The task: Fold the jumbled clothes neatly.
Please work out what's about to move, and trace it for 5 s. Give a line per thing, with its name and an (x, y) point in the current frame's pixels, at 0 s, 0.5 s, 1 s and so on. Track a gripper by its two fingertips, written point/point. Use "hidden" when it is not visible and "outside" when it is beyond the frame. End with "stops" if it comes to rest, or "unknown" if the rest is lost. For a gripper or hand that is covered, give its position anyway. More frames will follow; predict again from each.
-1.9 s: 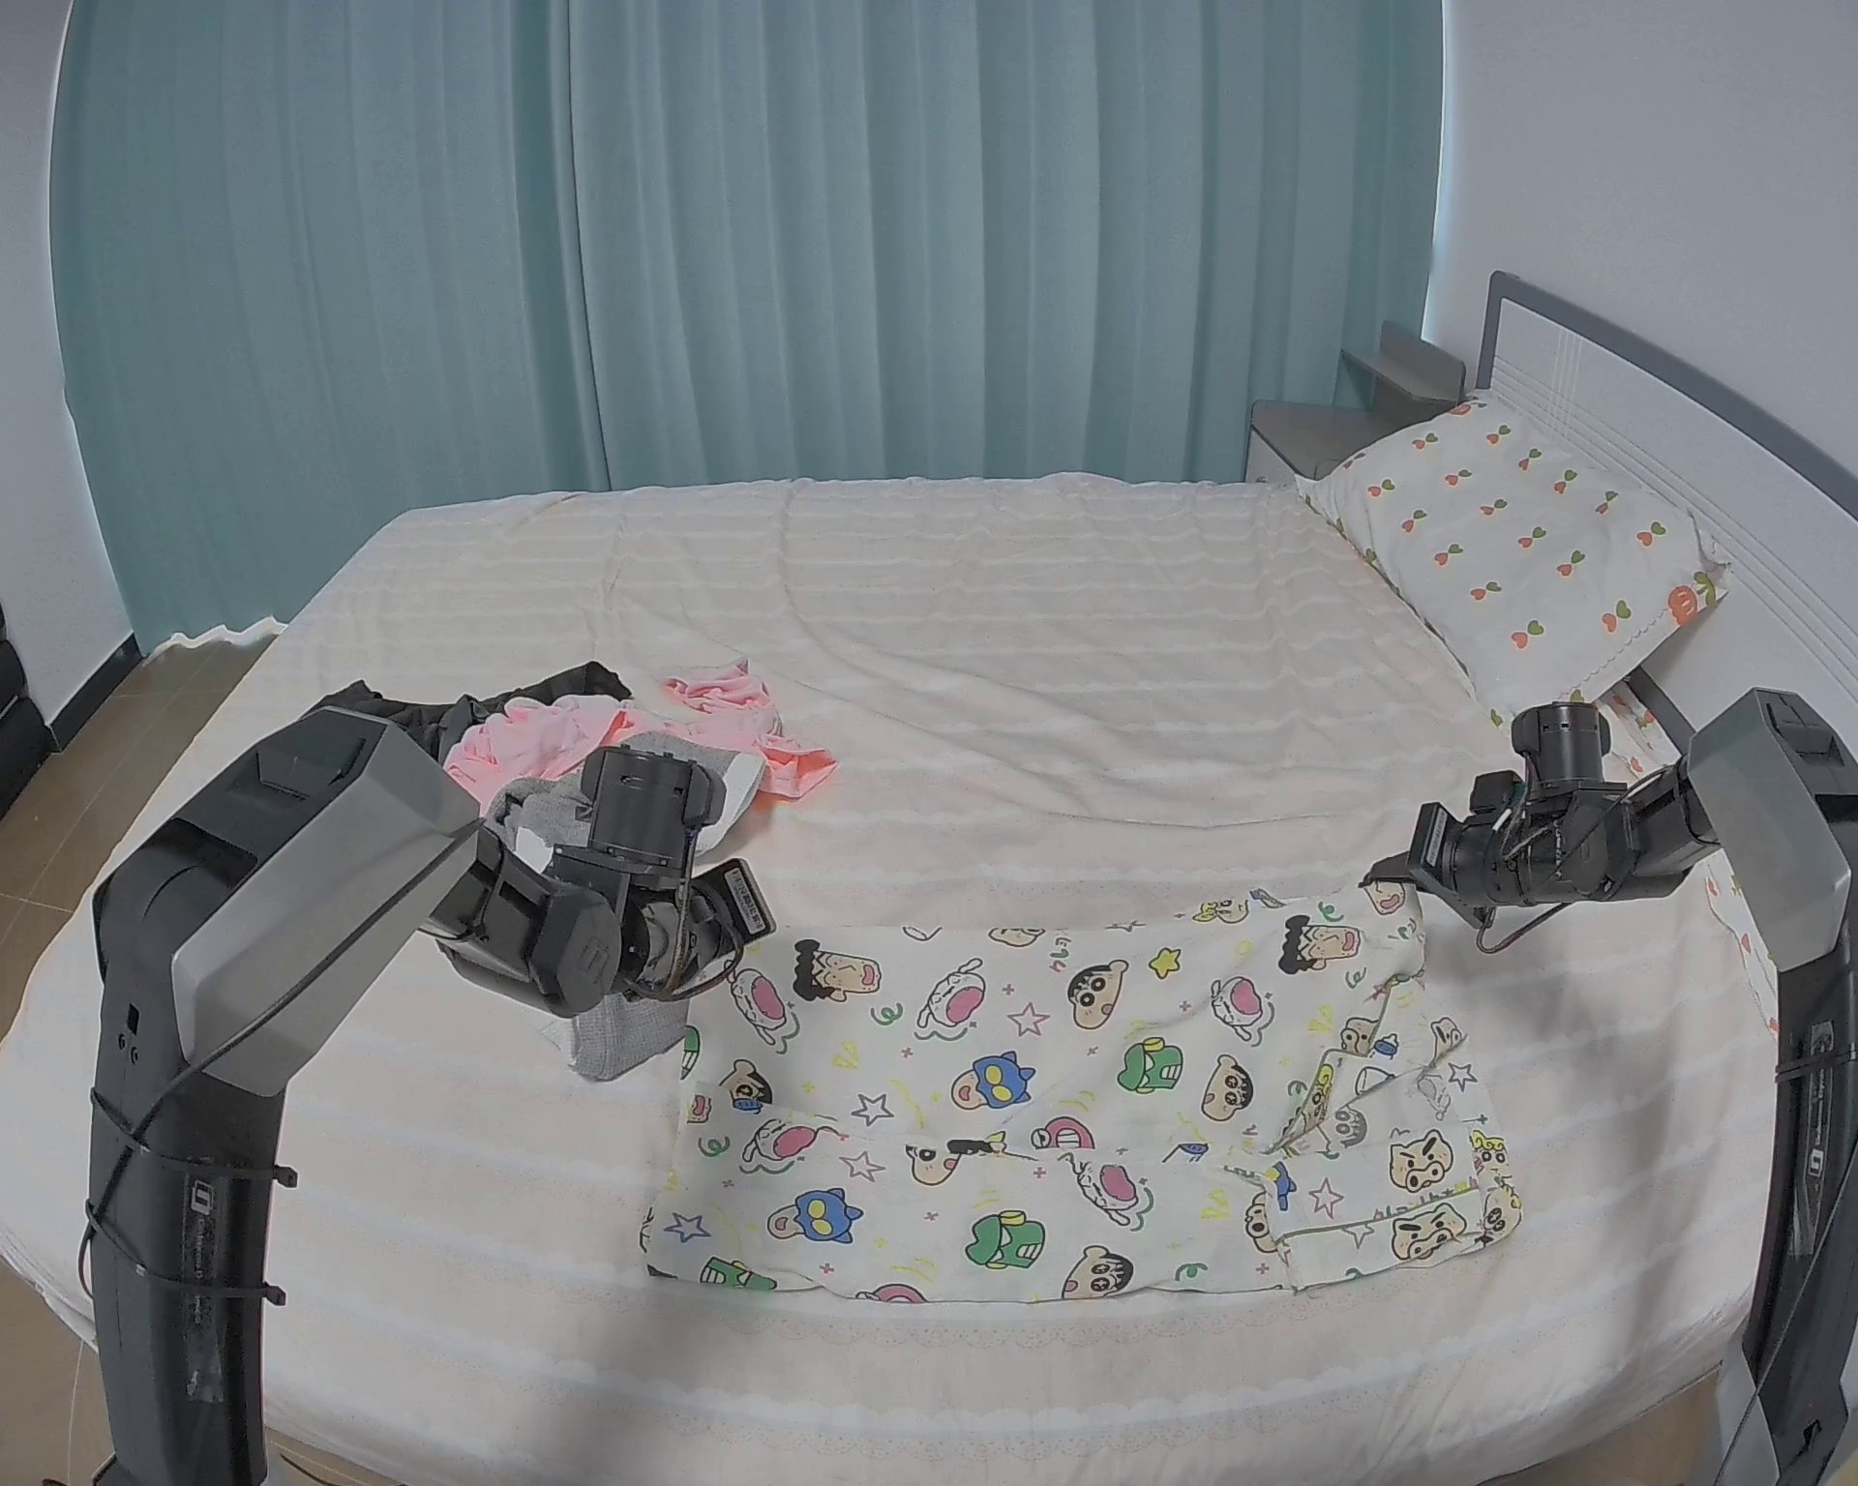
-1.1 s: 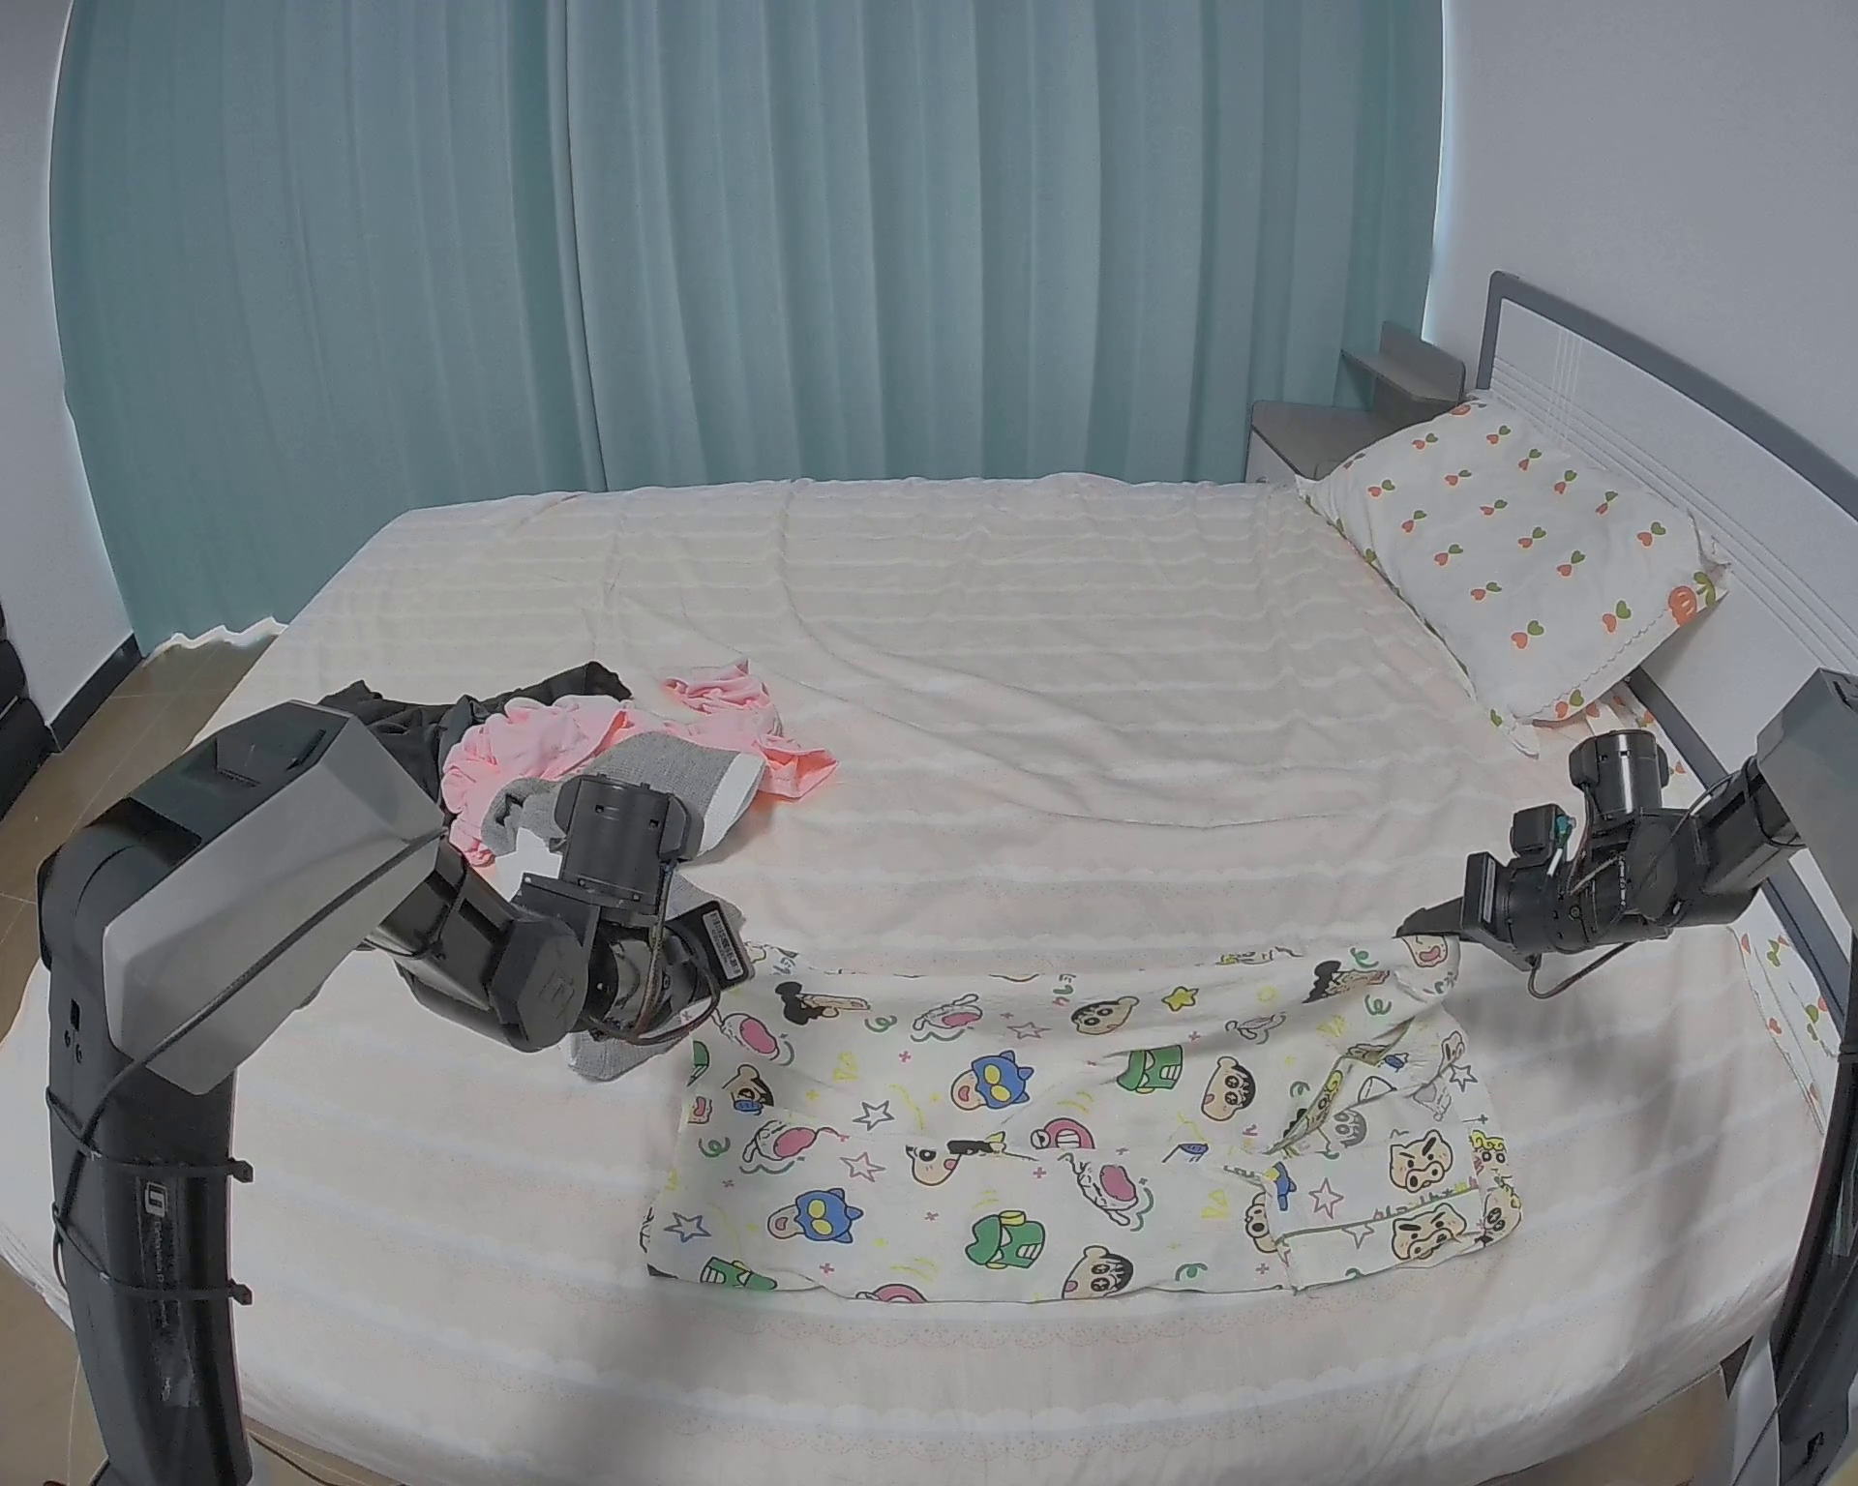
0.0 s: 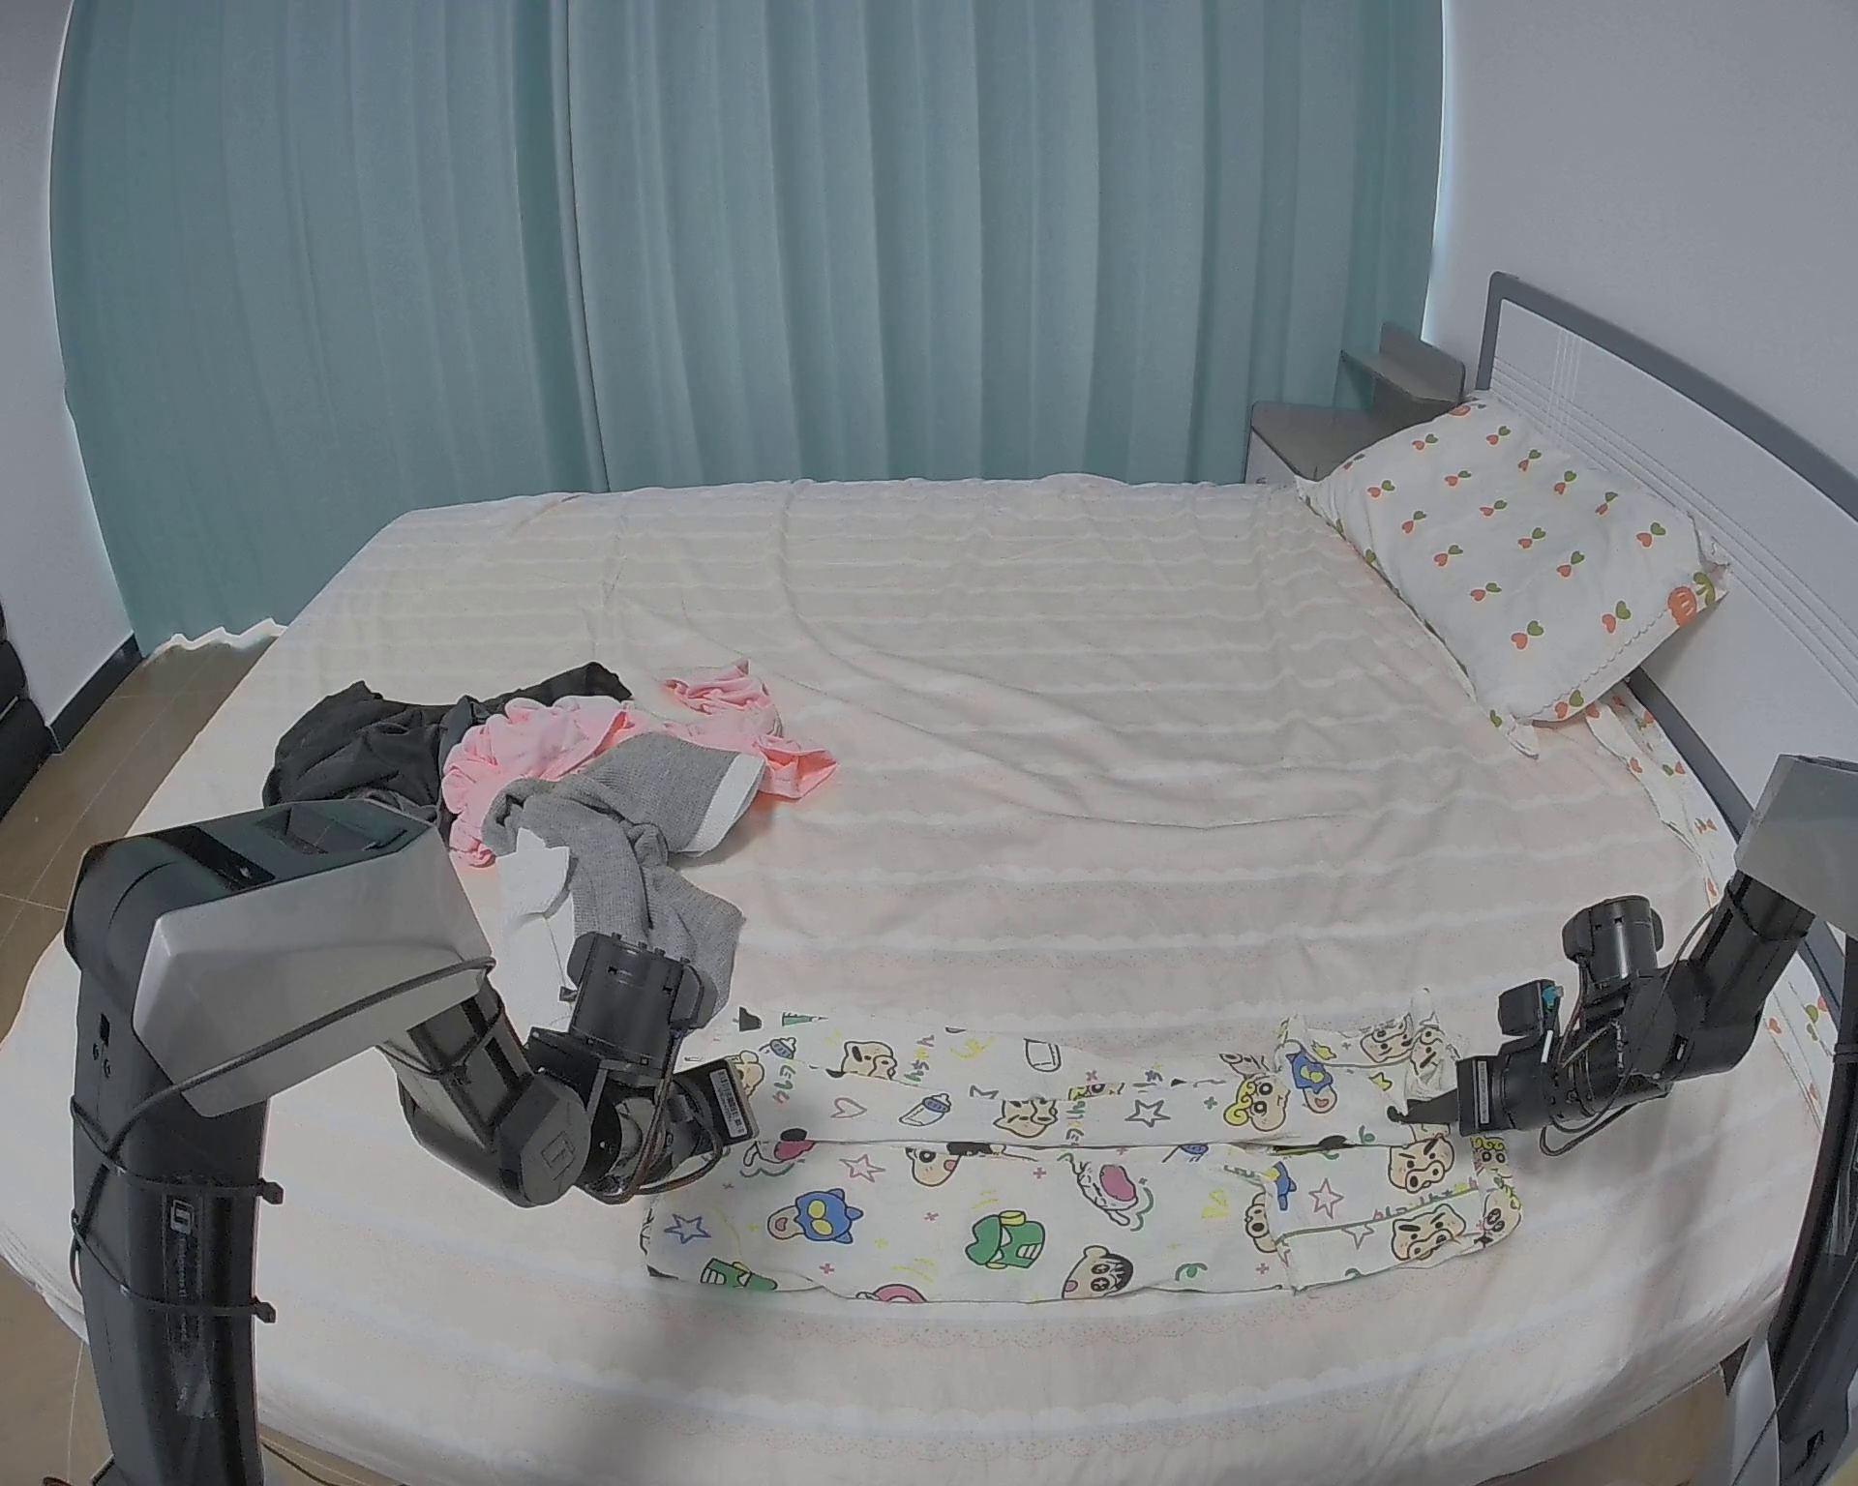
robot's left gripper: (702, 1122)/(708, 1120) (662, 1145)/(742, 1120) (592, 1135)/(701, 1075) (585, 1099)/(659, 1001) (592, 1130)/(658, 1034) (591, 1151)/(658, 1056) (595, 1152)/(666, 1061) (633, 1096)/(738, 1033) (692, 1058)/(803, 1020) (699, 1069)/(807, 1039) (745, 1045)/(750, 1043)
robot's right gripper: (1415, 1116)/(1419, 1116) (1405, 1131)/(1438, 1129) (1441, 1070)/(1515, 1075) (1375, 1002)/(1452, 1035) (1317, 1056)/(1402, 1094) (1338, 1093)/(1426, 1133) (1362, 1016)/(1435, 1101) (1365, 978)/(1424, 1068) (1353, 993)/(1412, 1078) (1343, 1006)/(1403, 1088) (1341, 1011)/(1401, 1093)

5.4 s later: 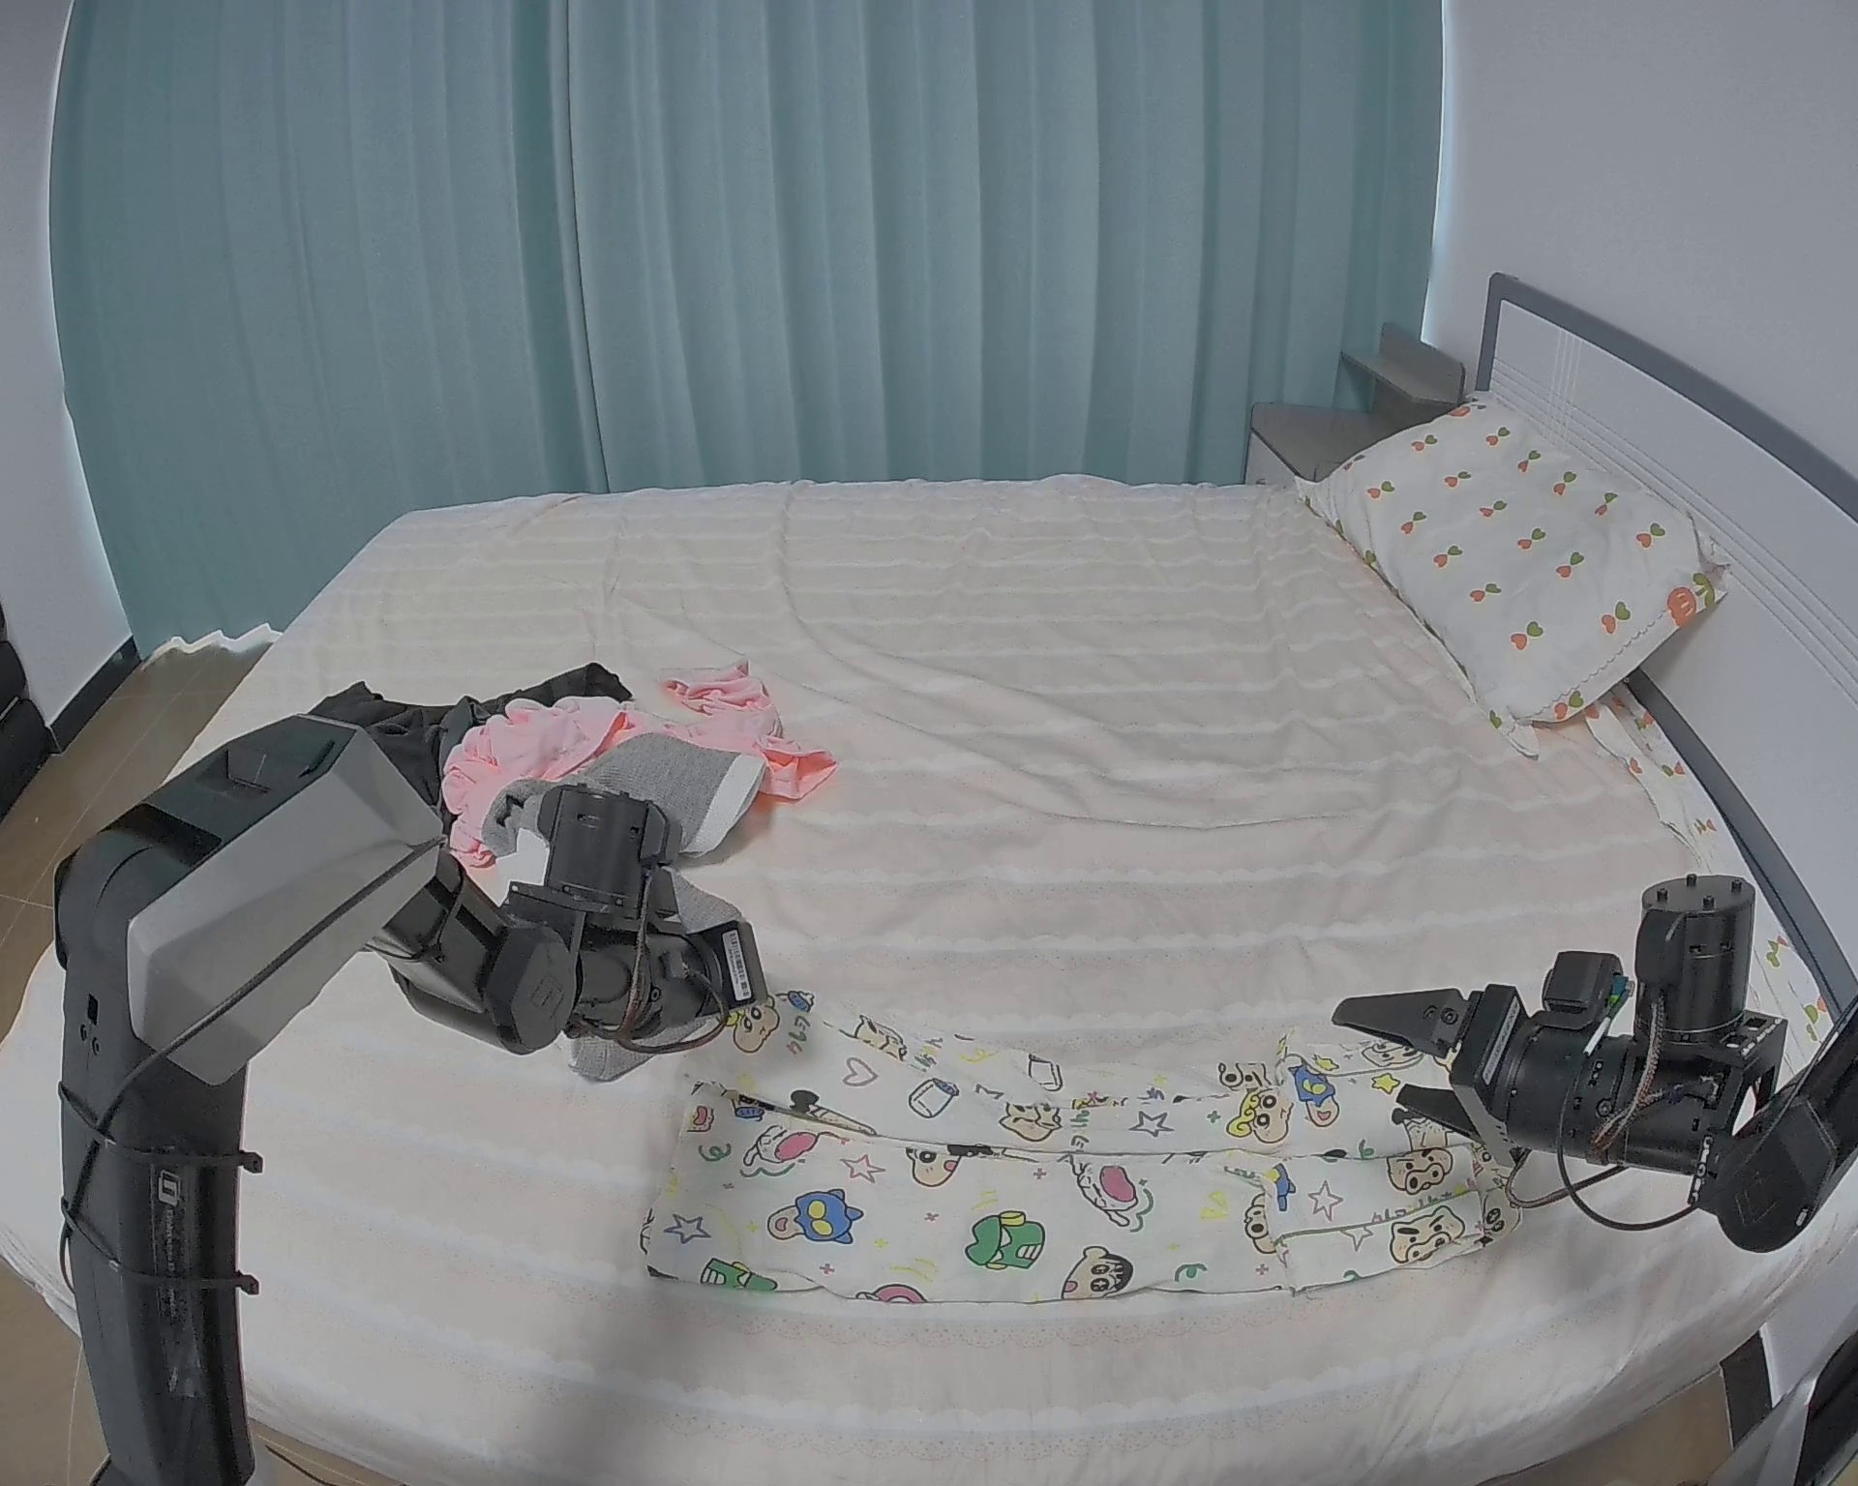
white cartoon-print shirt: (1074, 1161) (1045, 1135) (1054, 1143) (1062, 1152) stops
robot's left gripper: (748, 972)/(753, 970) (766, 871)/(771, 869) (764, 858)/(769, 857) (752, 931)/(757, 931) (716, 1043)/(721, 1043) (699, 1087)/(704, 1087) (644, 1107)/(748, 1120) (633, 1102)/(748, 1084) (674, 1107)/(790, 1099) (719, 1124)/(778, 1122) (741, 1120)/(748, 1120)

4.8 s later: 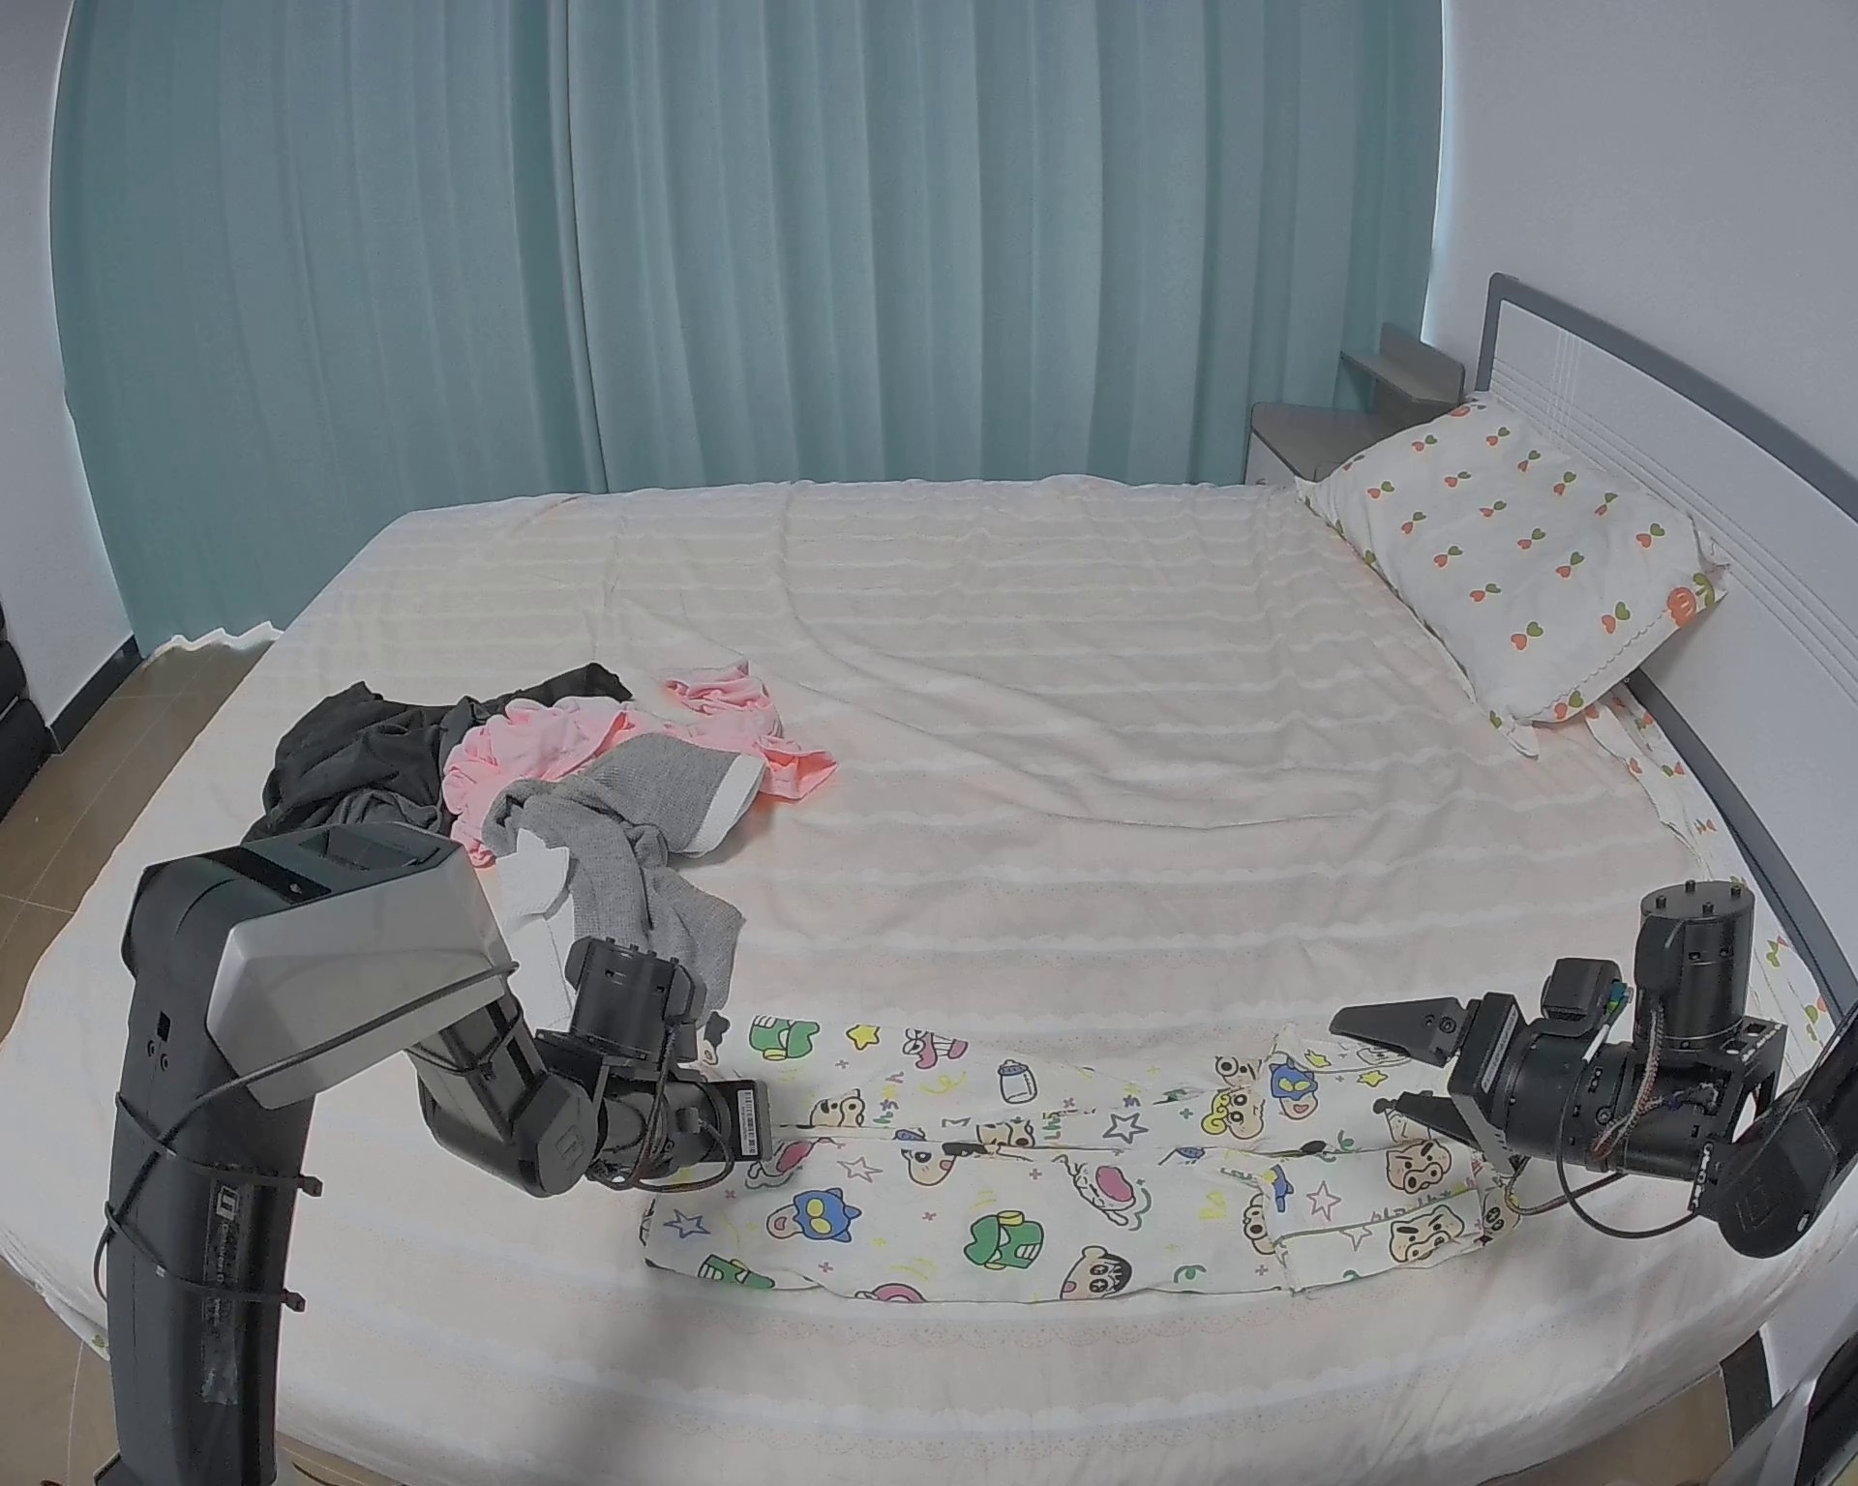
white cartoon-print shirt: (1071, 1164) (1060, 1164) (937, 1150) (814, 1137) (765, 1127) (826, 1123) (888, 1118) (910, 1127) (922, 1139) (929, 1138) (928, 1107)
robot's left gripper: (745, 1124)/(751, 1124) (703, 1096)/(710, 1096) (600, 1060)/(606, 1058) (436, 998)/(441, 995) (324, 927)/(329, 924) (585, 897)/(593, 895) (891, 850)/(900, 849) (961, 862)/(994, 857) (887, 865)/(1048, 826) (711, 953)/(858, 887) (634, 1009)/(741, 909)

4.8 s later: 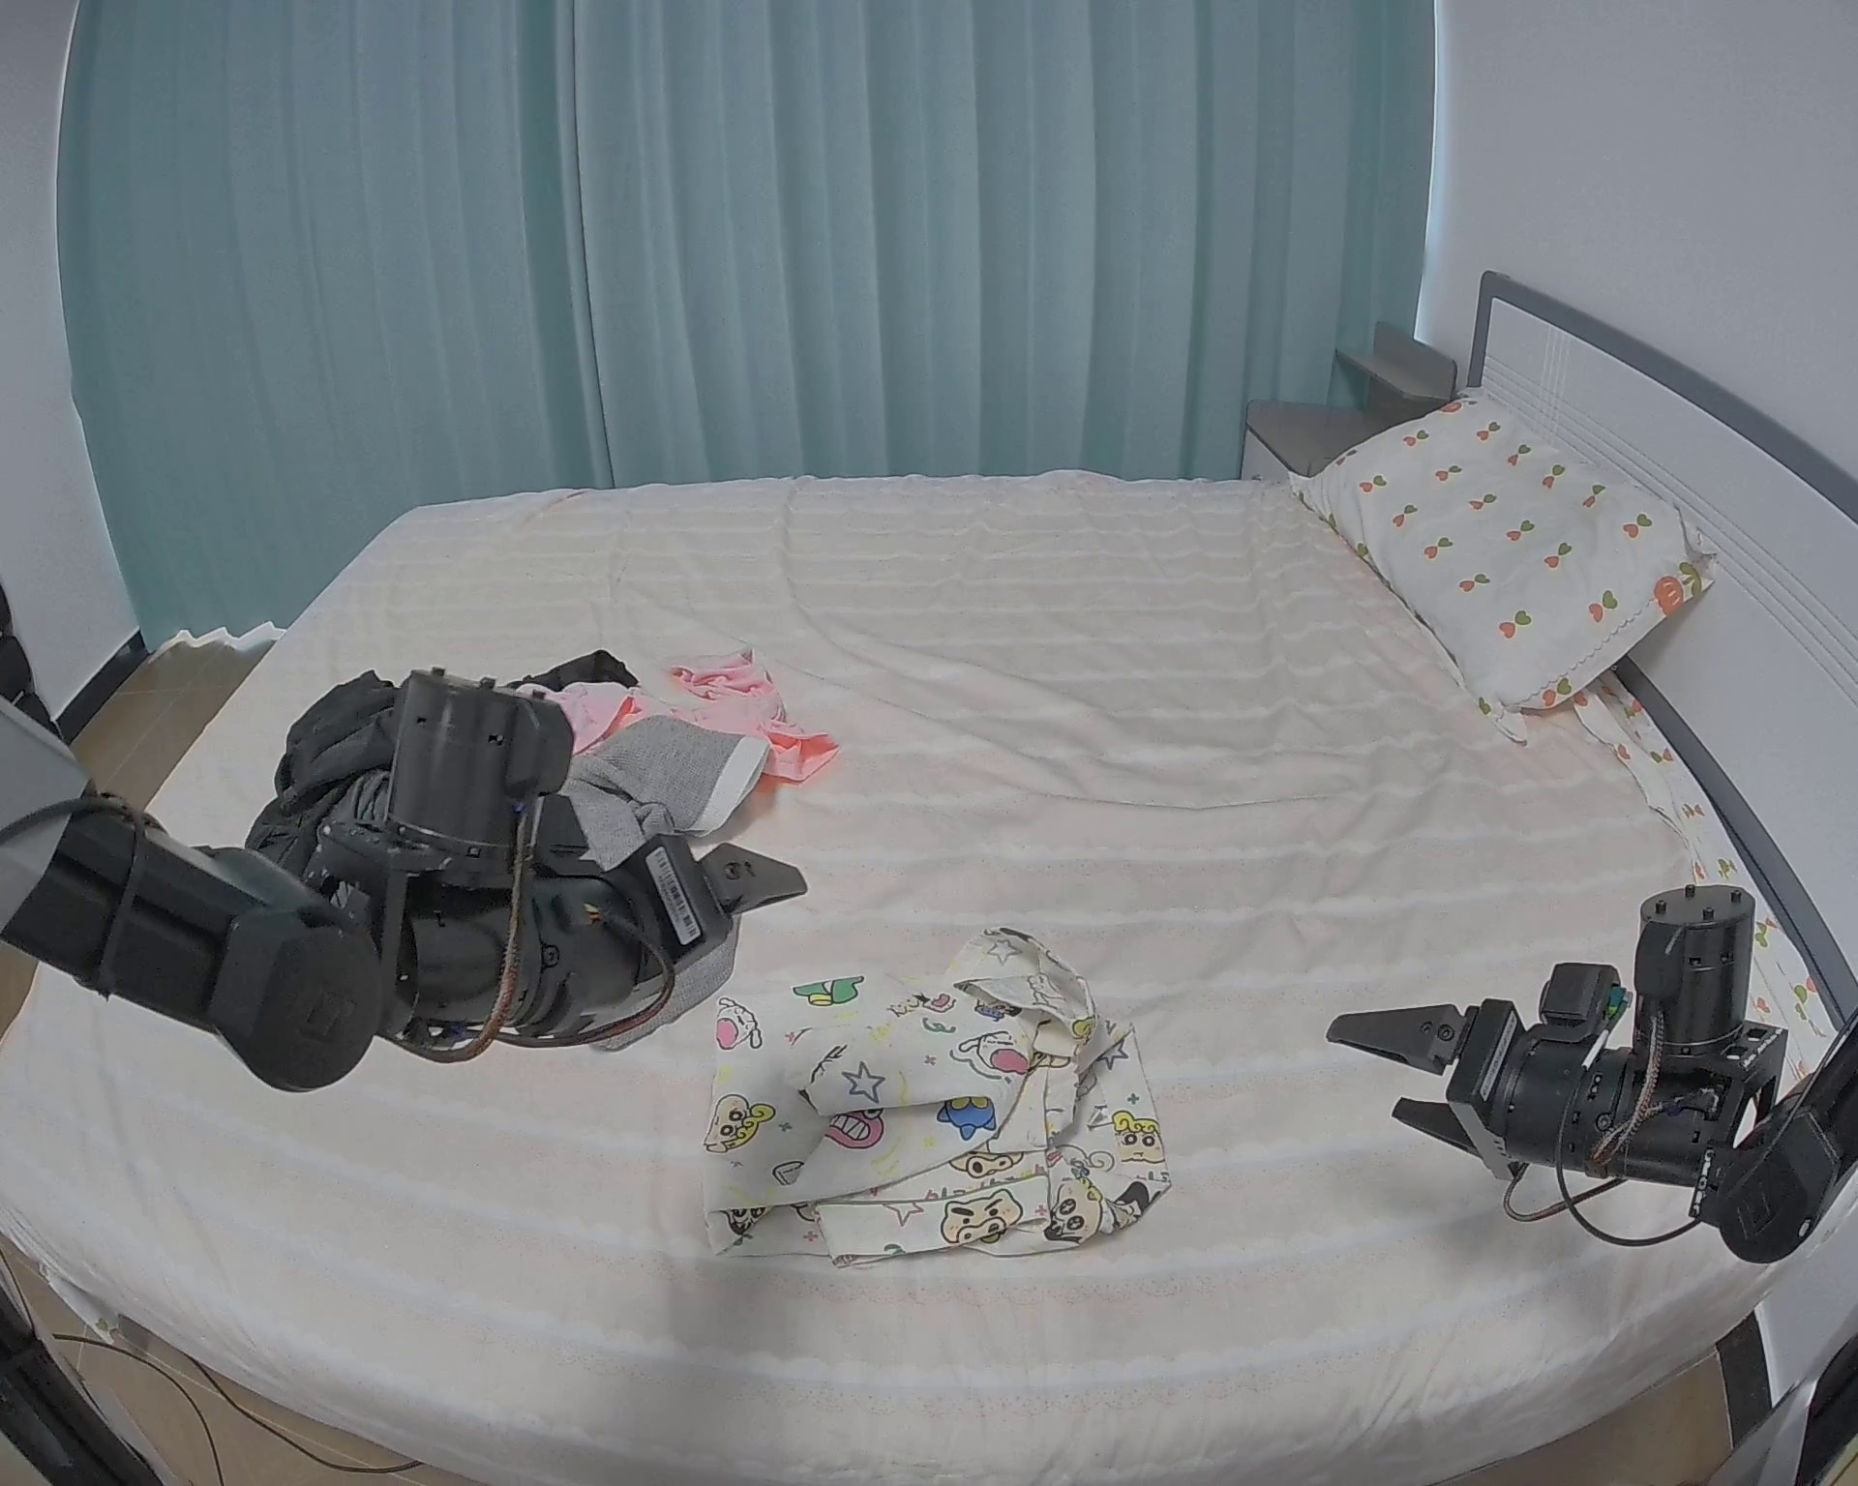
white cartoon-print shirt: (929, 1112) (926, 1100) (1020, 1100) (1090, 1107) (1103, 1114) stops
robot's left gripper: (654, 984)/(773, 891) (622, 987)/(708, 874) (602, 1022)/(667, 905) (622, 1046)/(677, 935) (636, 1088)/(686, 982) (637, 1105)/(691, 1004) stops
robot's right gripper: (1334, 1032)/(1396, 1111) (1318, 1057)/(1387, 1130) (1290, 1072)/(1368, 1136) (1238, 1014)/(1314, 1092) (1052, 1067)/(1156, 1131) (996, 1075)/(1109, 1130) (1028, 1053)/(1084, 1082) (1136, 1049)/(1141, 1052) (1241, 1092)/(1245, 1095) (1258, 1152)/(1273, 1167) (1243, 1085)/(1336, 1161)

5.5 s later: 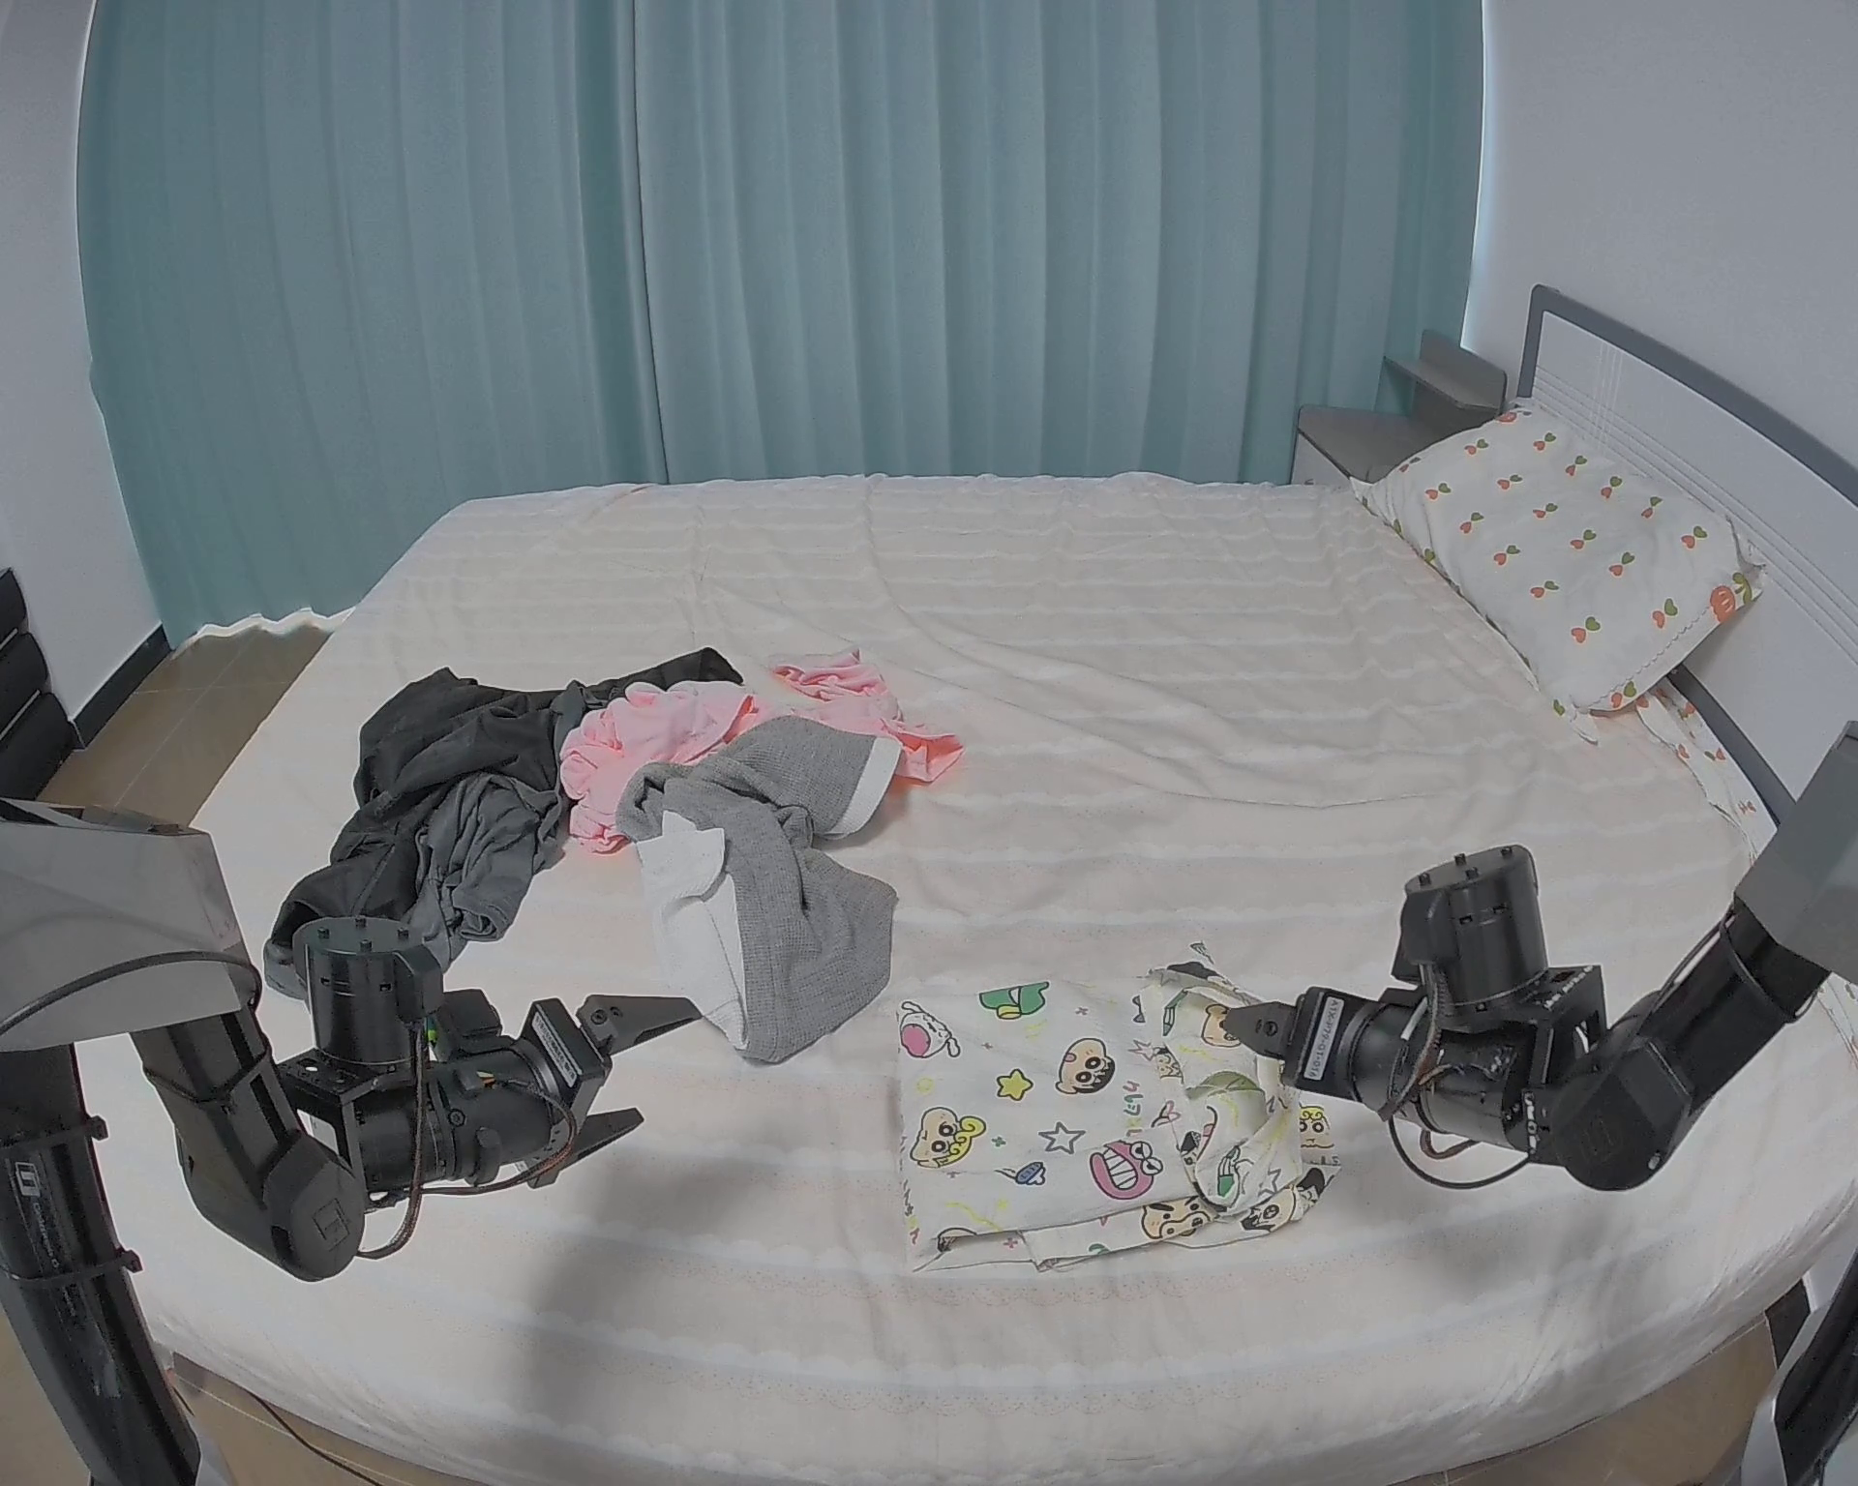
robot's left gripper: (637, 1114)/(692, 1016) (638, 1113)/(693, 1015) (639, 1116)/(694, 1019) (639, 1116)/(694, 1018) (639, 1116)/(694, 1019) (639, 1115)/(694, 1018) (639, 1116)/(693, 1019) (639, 1116)/(694, 1018) (639, 1116)/(694, 1018) (660, 1130)/(725, 1045) (777, 1164)/(870, 1101)
robot's right gripper: (1229, 1016)/(1355, 1043) (1167, 1042)/(1301, 1037) (1153, 1058)/(1282, 1026) (1218, 1052)/(1341, 1020) (1303, 1040)/(1424, 1025) (1333, 998)/(1447, 1020) (1238, 1148)/(1358, 1152) (1329, 1190)/(1335, 1190) (1312, 1168)/(1361, 1171) (1296, 1086)/(1408, 1121) (1281, 1069)/(1377, 1125)

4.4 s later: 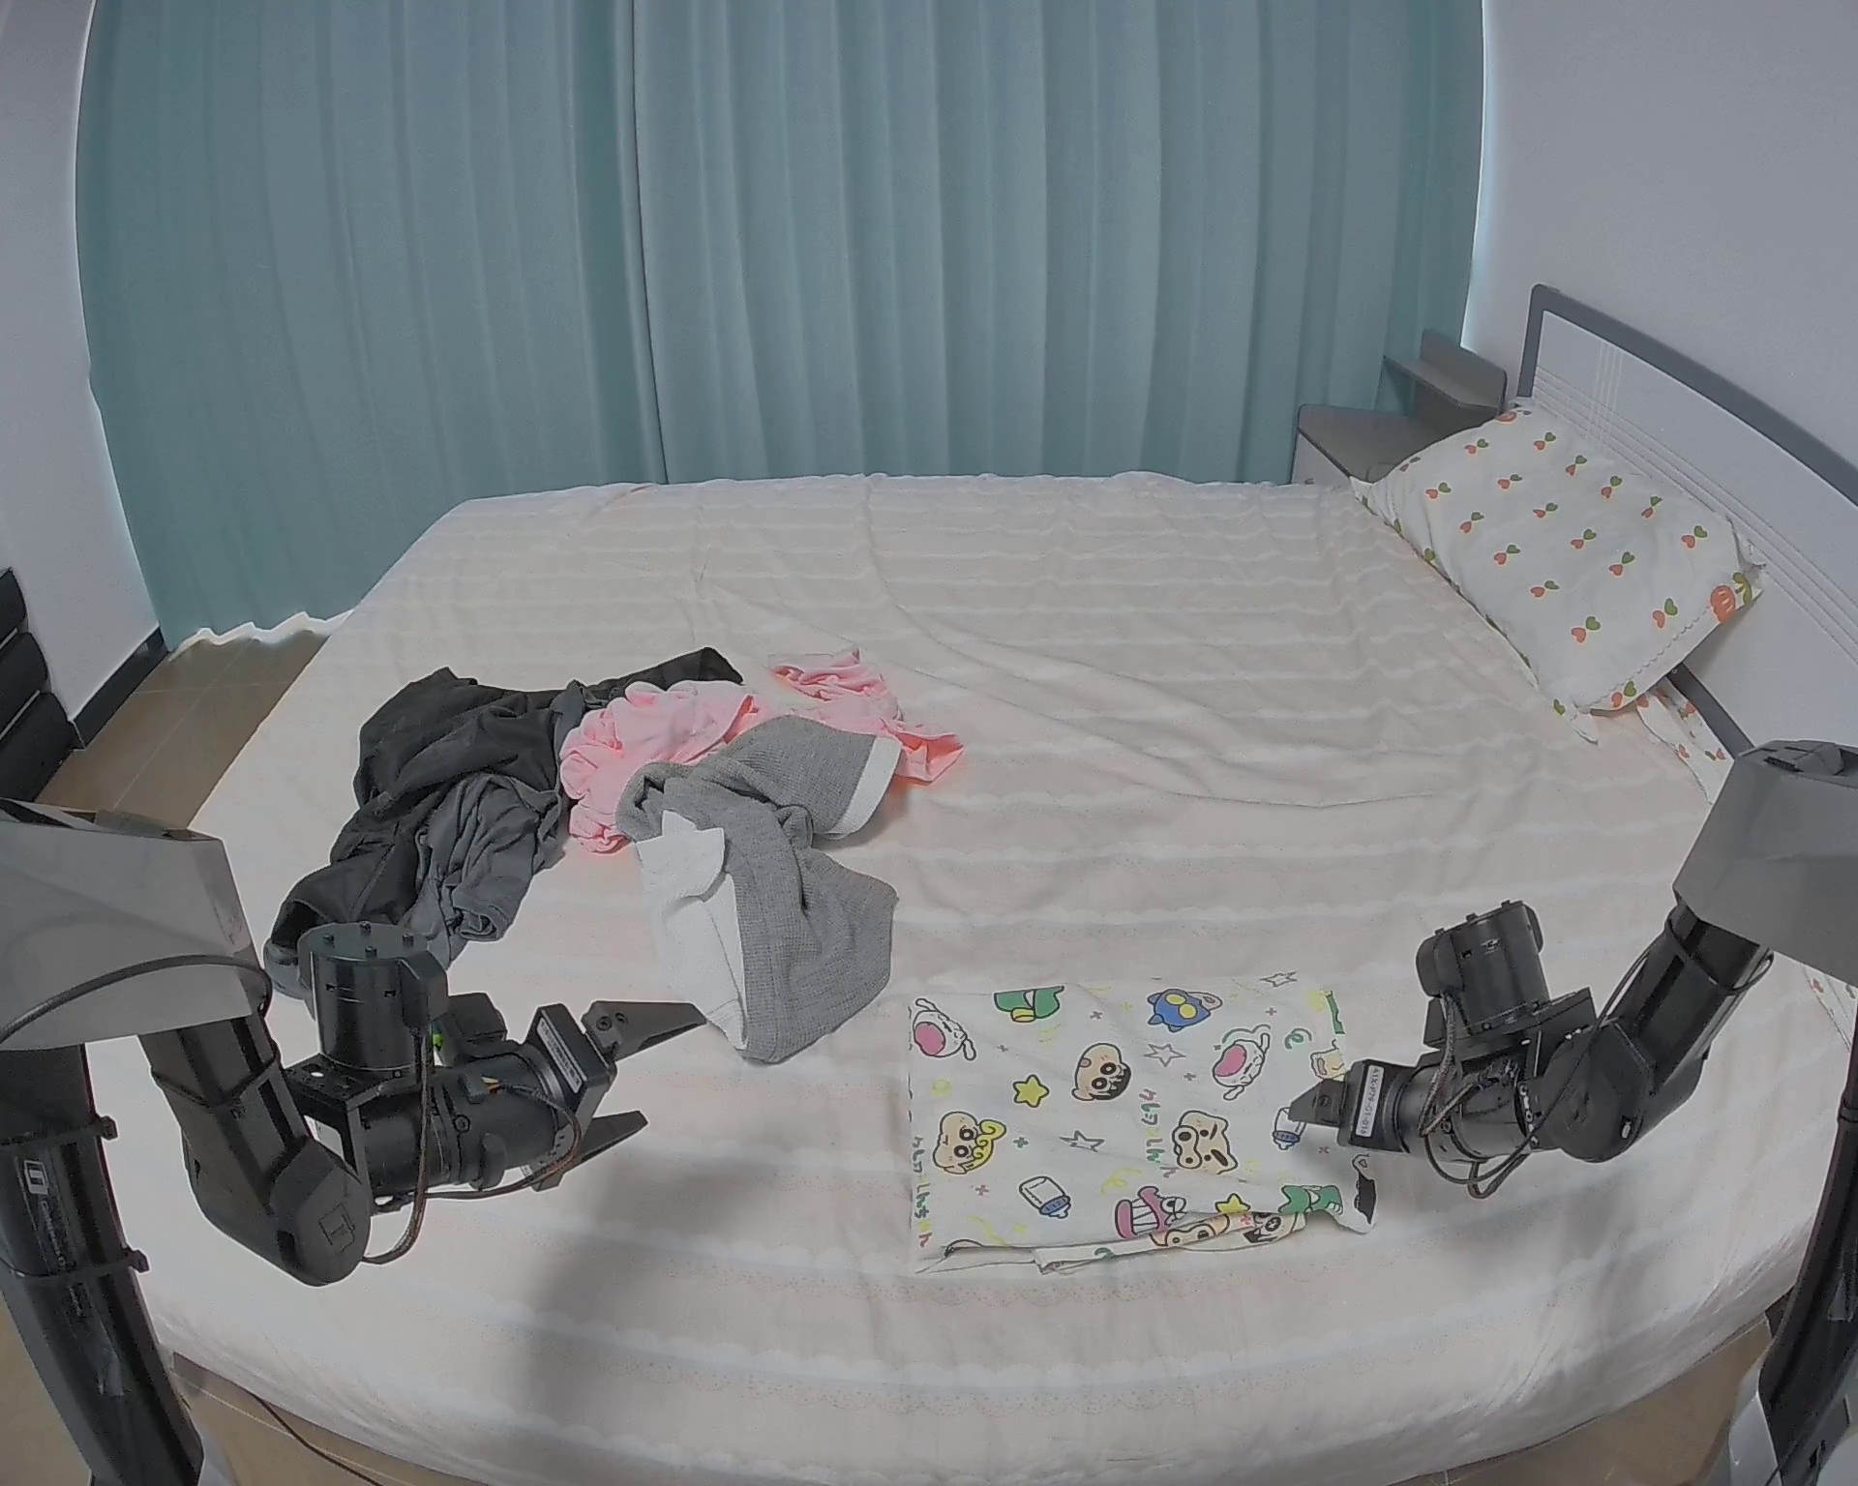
white cartoon-print shirt: (1135, 1120) (1135, 1120) (1118, 1120) (1013, 1126) (1008, 1153) (1004, 1175) (1003, 1174) (1002, 1173) (1002, 1173) (1000, 1171) (953, 1167)
robot's left gripper: (645, 1121)/(704, 1027) (762, 1165)/(854, 1101) (813, 1163)/(910, 1102) (794, 1147)/(892, 1085) (776, 1145)/(876, 1086) (737, 1160)/(853, 1149) (776, 1148)/(896, 1141) (843, 1145)/(850, 1145) (842, 1145)/(850, 1145) (840, 1141)/(848, 1141) (792, 1143)/(799, 1142)
robot's right gripper: (1298, 1104)/(1413, 1128) (1278, 1060)/(1375, 1117) (1287, 1069)/(1382, 1126) (1285, 1077)/(1381, 1132) (1281, 1085)/(1378, 1139) (1280, 1093)/(1377, 1146) (1282, 1085)/(1379, 1139) (1267, 1084)/(1359, 1132) (1200, 1145)/(1302, 1159) (1183, 1112)/(1290, 1130) (1254, 1080)/(1348, 1121)

